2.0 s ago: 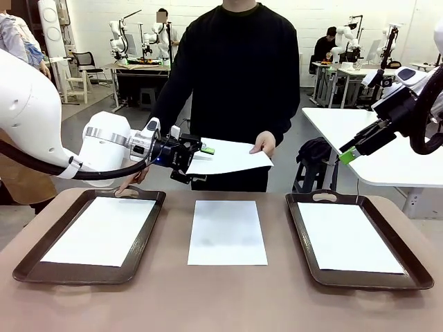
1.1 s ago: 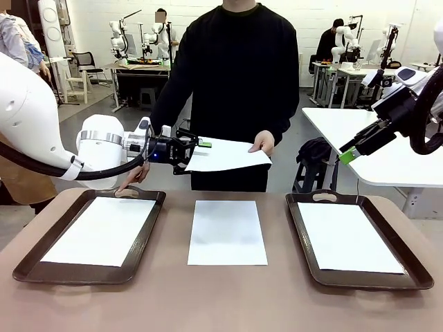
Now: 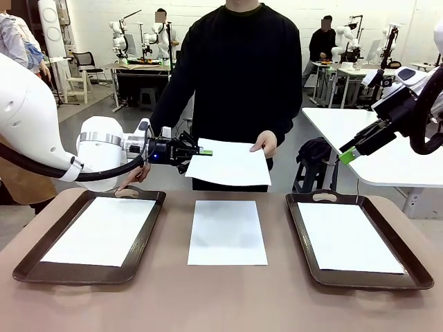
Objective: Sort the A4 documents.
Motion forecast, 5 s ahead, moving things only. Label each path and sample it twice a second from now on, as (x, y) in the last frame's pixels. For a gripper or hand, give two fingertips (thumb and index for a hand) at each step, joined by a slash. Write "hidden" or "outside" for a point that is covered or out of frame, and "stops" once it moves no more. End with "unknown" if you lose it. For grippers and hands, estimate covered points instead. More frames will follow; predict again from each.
white A4 paper sheet: (229, 162) (229, 165) (228, 169) (216, 172) (198, 172) (153, 189) (127, 208) (120, 216) (113, 226) (107, 229) (103, 228)
hand on the right: (251, 151)/(261, 156) (256, 154)/(261, 159) (261, 156)/(262, 163) (266, 170)/(267, 174) (271, 189)/(275, 192) stops
robot's left gripper: (212, 154)/(212, 154) (212, 153)/(212, 154) (212, 153)/(212, 154) (212, 154)/(212, 154) (191, 150)/(191, 151) (148, 162)/(148, 162) (138, 183)/(138, 184) (123, 196)/(122, 197) (110, 210)/(109, 210) (96, 211)/(96, 211) (90, 216)/(89, 216)

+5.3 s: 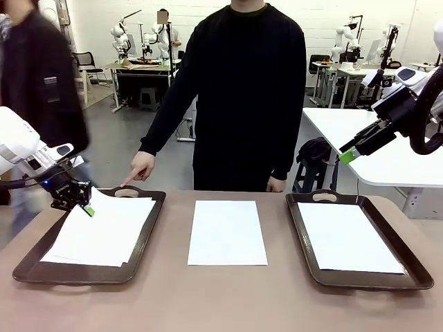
hand on the left: (141, 175)/(120, 186) (141, 175)/(121, 186) (142, 174)/(122, 185) (142, 174)/(122, 185) (145, 174)/(126, 185) (164, 175)/(153, 182) (189, 179)/(186, 179) (190, 184)/(186, 187) (189, 183)/(185, 185) (192, 186)/(188, 187) (192, 186)/(188, 187)
robot's left gripper: (92, 216)/(92, 216) (99, 213)/(91, 217) (96, 209)/(76, 217) (90, 209)/(66, 216) (97, 203)/(73, 206) (85, 202)/(59, 201) (87, 199)/(60, 198) (88, 199)/(61, 199) (88, 199)/(61, 199) (88, 199)/(61, 199) (118, 172)/(94, 170)

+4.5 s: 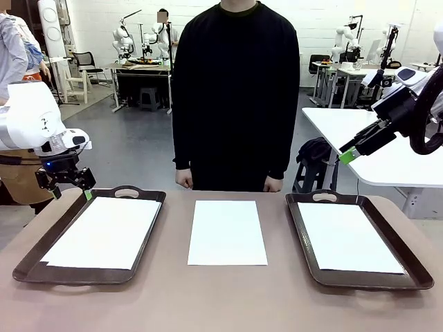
white A4 paper sheet: (227, 232) (227, 232) (227, 232) (227, 232) (227, 232) (227, 232) (227, 232) (227, 232) (225, 223) (223, 206) (220, 190)
hand on the left: (192, 186)/(188, 187) (192, 186)/(188, 187) (192, 185)/(188, 187) (192, 186)/(188, 188) (192, 187)/(187, 188) (191, 187)/(187, 189) (194, 180)/(189, 184) (198, 187)/(189, 197) (198, 191)/(188, 202) (195, 184)/(189, 191) (192, 177)/(189, 181)
hand on the right: (265, 190)/(269, 192) (266, 190)/(270, 192) (267, 190)/(271, 192) (267, 191)/(271, 193) (267, 191)/(271, 193) (267, 191)/(271, 193) (260, 180)/(266, 183) (250, 184)/(258, 195) (244, 188)/(253, 202) (241, 181)/(249, 193) (238, 174)/(246, 183)
robot's left gripper: (88, 199)/(61, 199) (118, 172)/(94, 170) (110, 126)/(94, 126) (122, 119)/(110, 116) (117, 137)/(111, 136) (111, 134)/(105, 133) stops

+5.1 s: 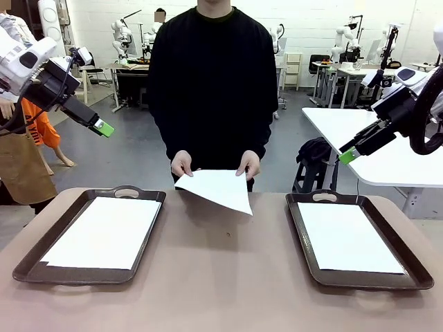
white A4 paper sheet: (219, 188) (210, 184) (214, 175) (213, 188) (210, 190) (211, 184) (210, 176) (210, 169) (214, 168) (218, 166) (221, 166)
hand on the left: (192, 176)/(189, 180) (191, 169)/(199, 165) (199, 160)/(197, 164) (196, 167)/(206, 160) (192, 168)/(201, 161) (190, 164)/(192, 163) (195, 156)/(190, 159) (197, 150)/(190, 154) (198, 150)/(192, 153) stops
hand on the right: (237, 175)/(244, 181) (237, 168)/(235, 164) (244, 165)/(242, 161) (255, 172)/(254, 178) (323, 188)/(345, 197) (325, 186)/(348, 194) (327, 187)/(351, 196) (325, 188)/(350, 201) stops
robot's right gripper: (343, 153)/(342, 161) (343, 153)/(342, 161) (343, 153)/(342, 161) (343, 153)/(342, 161) (343, 153)/(342, 161) (343, 153)/(342, 161) (342, 154)/(341, 161) (323, 173)/(319, 172) (291, 187)/(287, 169) (269, 179)/(268, 155) (251, 182)/(249, 159)

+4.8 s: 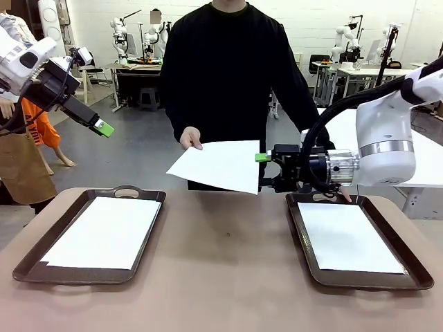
white A4 paper sheet: (221, 165) (222, 166) (222, 167) (223, 166) (223, 166) (221, 166) (221, 170) (227, 180) (230, 183) stops
hand on the left: (201, 149)/(194, 152) (202, 150)/(194, 153) (202, 150)/(194, 154) (203, 150)/(195, 154) (204, 149)/(195, 153) (203, 148)/(195, 153) (200, 152)/(193, 158) (191, 173)/(193, 176) (180, 188)/(185, 187) stops
robot's right gripper: (257, 182)/(255, 159) (250, 179)/(249, 155) (245, 181)/(245, 155) (239, 175)/(239, 156) (239, 172)/(239, 163) (239, 168)/(239, 168) stops

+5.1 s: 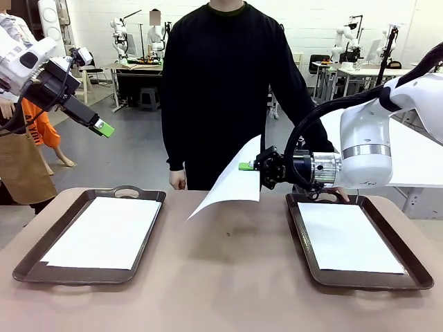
white A4 paper sheet: (229, 183) (265, 174) (290, 191) (316, 209) (335, 227) (343, 232) (345, 227) (345, 232) (344, 235) stops
robot's right gripper: (239, 168)/(239, 168) (275, 159)/(275, 159) (324, 168)/(324, 168) (330, 192)/(330, 192) (350, 219)/(350, 219) (356, 221)/(356, 220) (357, 220)/(357, 220) (358, 226)/(358, 226) (358, 230)/(358, 230) (357, 233)/(357, 233) (365, 234)/(356, 229)

